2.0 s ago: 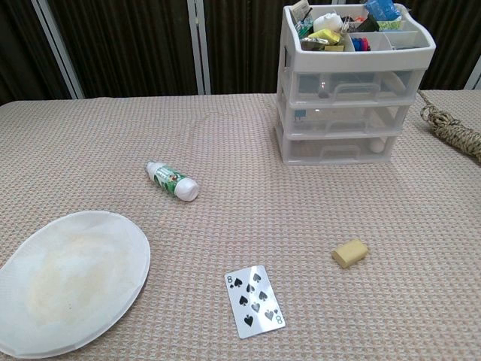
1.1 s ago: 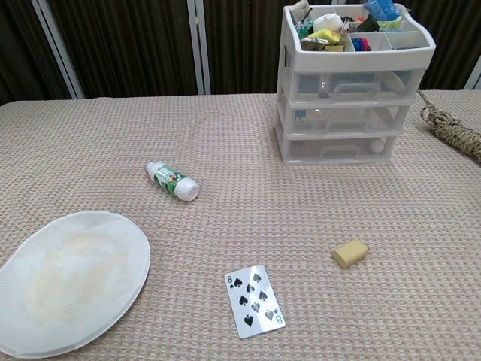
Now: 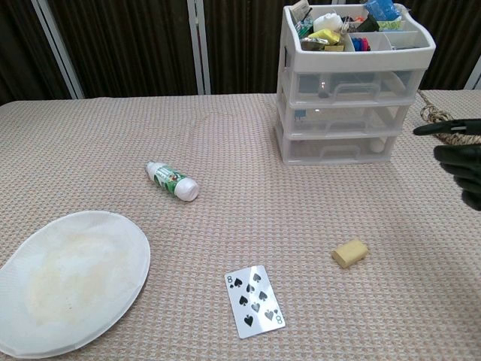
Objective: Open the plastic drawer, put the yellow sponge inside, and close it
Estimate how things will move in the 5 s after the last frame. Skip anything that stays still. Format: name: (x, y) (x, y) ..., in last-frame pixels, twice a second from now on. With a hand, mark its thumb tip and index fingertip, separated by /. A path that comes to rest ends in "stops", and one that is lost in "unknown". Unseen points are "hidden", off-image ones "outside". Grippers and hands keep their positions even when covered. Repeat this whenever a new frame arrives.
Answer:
clear plastic drawer: (350, 81) (350, 81) (350, 81) (350, 81) (350, 81) (350, 81) (350, 81) (345, 81) (343, 83) (346, 85) (351, 91)
black and silver robot hand: (415, 132)/(436, 153) (373, 111)/(379, 122) (358, 108)/(358, 115) (342, 108)/(341, 114) (343, 96)/(341, 102) (343, 93)/(341, 99) (337, 95)/(334, 100) (332, 95)/(328, 99) (330, 98)/(325, 103) (334, 102)/(329, 106) (342, 112)/(334, 115)

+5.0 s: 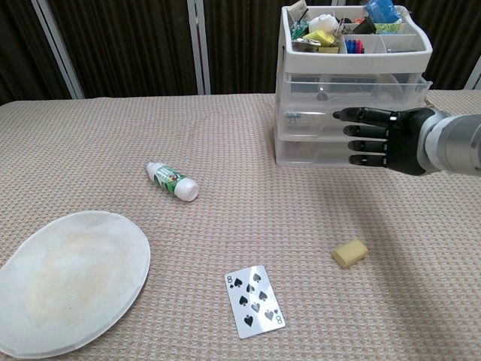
clear plastic drawer: (351, 91) (351, 91) (351, 91) (351, 91) (351, 91) (351, 92) (354, 99) (359, 102) (360, 107) stops
black and silver robot hand: (342, 112)/(334, 115) (341, 98)/(351, 106) (386, 91)/(381, 58) (413, 93)/(408, 65) (400, 101)/(395, 81) (395, 108)/(390, 99) (404, 111)/(398, 102) (414, 114)/(407, 105) (416, 122)/(409, 79) (450, 170)/(427, 98) (472, 301)/(438, 221)

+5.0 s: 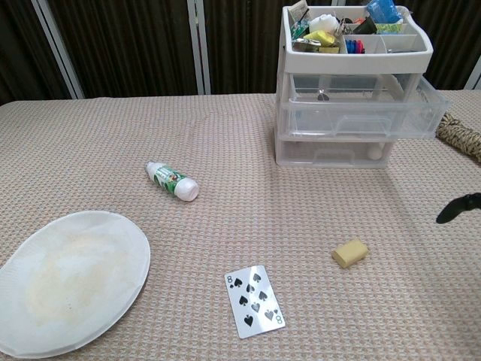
yellow sponge: (350, 253) (350, 253) (350, 253) (350, 253) (350, 253) (350, 253) (352, 253) (357, 229) (366, 166) (375, 74) (387, 55)
black and silver robot hand: (472, 301)/(438, 221) (418, 288)/(385, 222) (375, 271)/(360, 226) (360, 268)/(350, 231) (356, 265)/(349, 235) (350, 271)/(344, 242) (350, 264)/(346, 242) (357, 241)/(351, 218) (367, 178)/(360, 154) (373, 85)/(372, 61) (386, 60)/(386, 36)

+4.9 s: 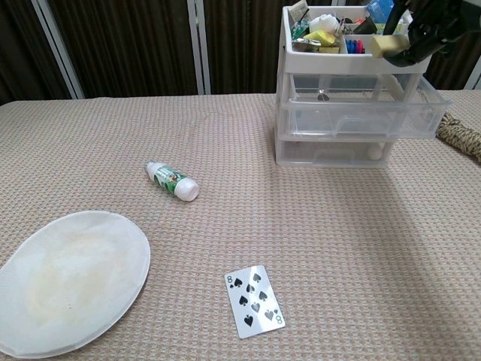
yellow sponge: (389, 46) (380, 93) (380, 112) (380, 123) (380, 123) (380, 123) (379, 121) (379, 113) (374, 104) hidden hidden
clear plastic drawer: (360, 107) (360, 107) (360, 108) (360, 108) (360, 108) (360, 108) (359, 107) (358, 101) (354, 95) (350, 88) (346, 84)
black and silver robot hand: (385, 56)/(387, 34) (389, 77)/(384, 44) (390, 99)/(379, 62) (424, 157)/(383, 96) (464, 213)/(390, 146) (449, 213)/(373, 152) (433, 205)/(361, 146) (425, 195)/(357, 138) (411, 183)/(346, 127) (394, 171)/(330, 120) (383, 163)/(323, 115)

